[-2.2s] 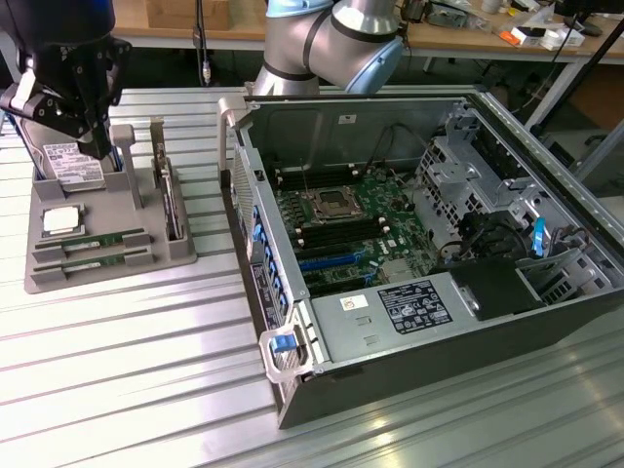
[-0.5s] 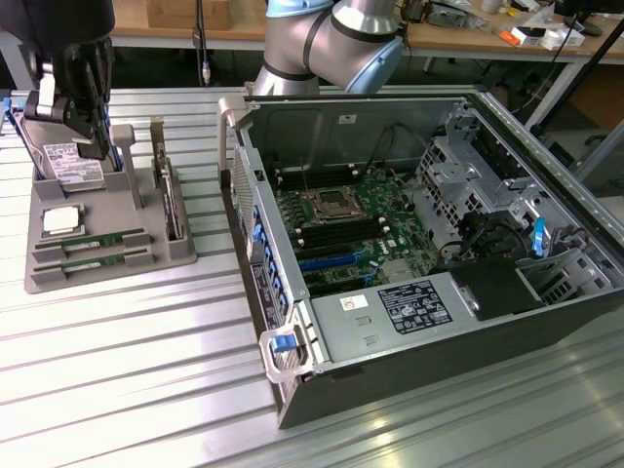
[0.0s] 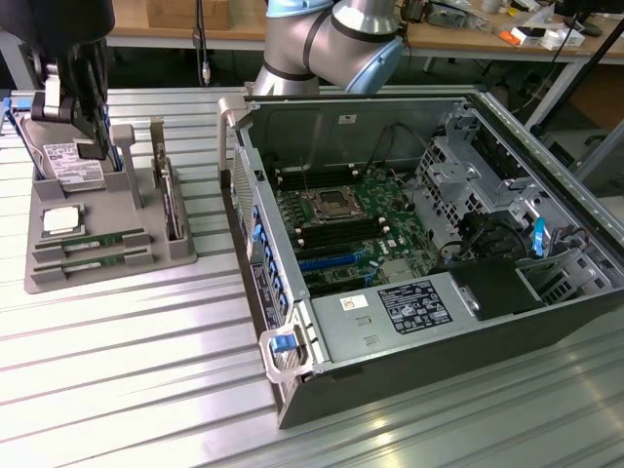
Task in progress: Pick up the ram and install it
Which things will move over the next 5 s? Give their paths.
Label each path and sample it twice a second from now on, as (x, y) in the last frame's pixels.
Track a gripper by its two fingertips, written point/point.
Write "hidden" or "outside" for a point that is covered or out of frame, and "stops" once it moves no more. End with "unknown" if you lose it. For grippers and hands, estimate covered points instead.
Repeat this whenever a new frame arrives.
gripper: (95, 153)/(95, 154) (96, 153)/(95, 154) (99, 137)/(91, 168) (100, 141)/(93, 172) (101, 146)/(94, 176) (103, 151)/(96, 181) (104, 156)/(97, 186) (105, 160)/(99, 190) (106, 163)/(100, 194) (107, 166)/(101, 196) (108, 169)/(102, 199)

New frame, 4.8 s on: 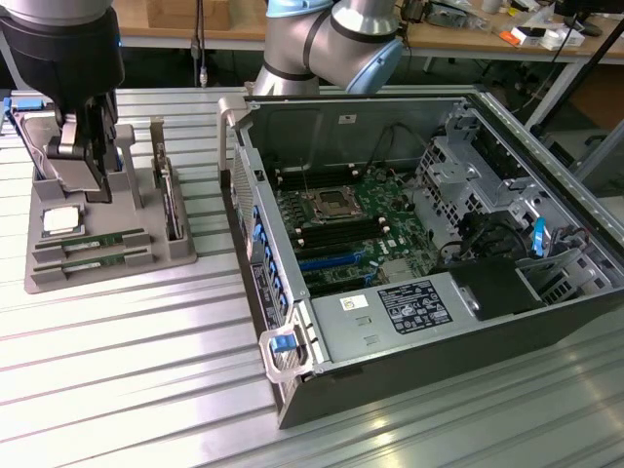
gripper: (108, 168)/(101, 198) (109, 171)/(102, 201) (110, 174)/(103, 204) (110, 176)/(104, 206) (111, 179)/(105, 209) (112, 183)/(107, 213) (113, 186)/(108, 216) (114, 189)/(109, 219) (115, 194)/(110, 223) (117, 198)/(112, 227) (118, 202)/(113, 231)

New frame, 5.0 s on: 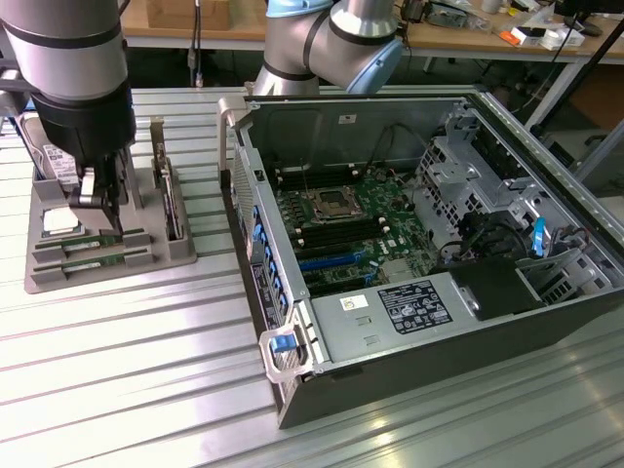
gripper: (118, 202)/(113, 231) (119, 205)/(114, 234) (120, 208)/(115, 237) (121, 211)/(116, 240) (122, 214)/(117, 242) (122, 215)/(117, 244) (123, 217)/(118, 246) (123, 220)/(119, 248) (122, 223)/(118, 252) (114, 225)/(112, 254) (110, 227)/(109, 256)

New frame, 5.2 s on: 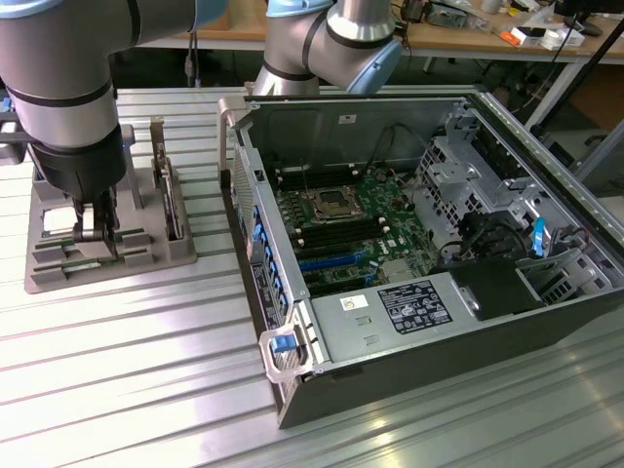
gripper: (110, 228)/(109, 257) (110, 231)/(109, 259) (107, 234)/(106, 262) (102, 236)/(100, 265) (100, 241)/(99, 269) (98, 240)/(100, 268) (96, 244)/(99, 271) (97, 248)/(101, 274) (97, 248)/(101, 275) (99, 255)/(101, 269) (100, 261)/(100, 263)

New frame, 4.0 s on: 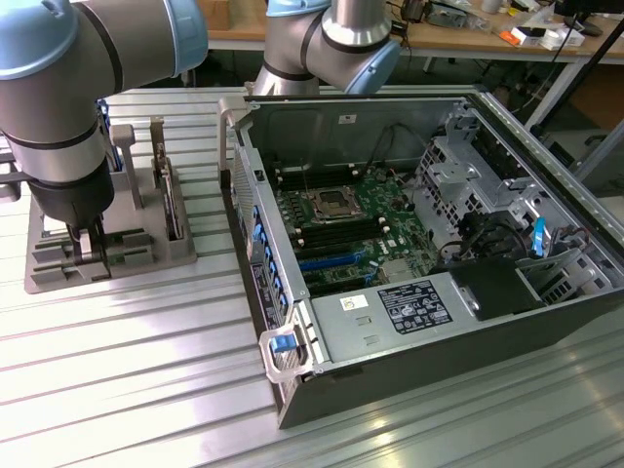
green RAM stick: (91, 262) (91, 262) (91, 262) (91, 261) (90, 259) (88, 255) (87, 252) (85, 249) (83, 245) (80, 239) (77, 233)
gripper: (97, 248)/(101, 275) (99, 255)/(101, 269) (100, 261)/(100, 263) (100, 261)/(100, 263) (99, 259)/(99, 262) (97, 256)/(97, 258) (95, 252)/(96, 254) (94, 249)/(94, 251) (91, 243)/(92, 245) (89, 236)/(89, 239) (86, 230)/(87, 233)

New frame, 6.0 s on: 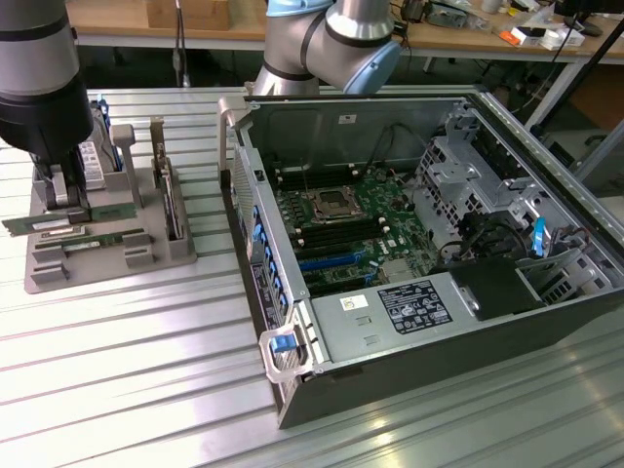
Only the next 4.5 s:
green RAM stick: (70, 219) (66, 212) (60, 204) (56, 195) (51, 186) (46, 177) (42, 170) (39, 163) (35, 156) (32, 150)
gripper: (81, 218)/(81, 220) (78, 211)/(78, 213) (74, 202)/(75, 205) (70, 191)/(70, 193) (66, 183)/(67, 185) (63, 174)/(64, 177) (61, 167)/(61, 170) (59, 162)/(59, 165) (57, 157)/(57, 159) (53, 147)/(53, 150)

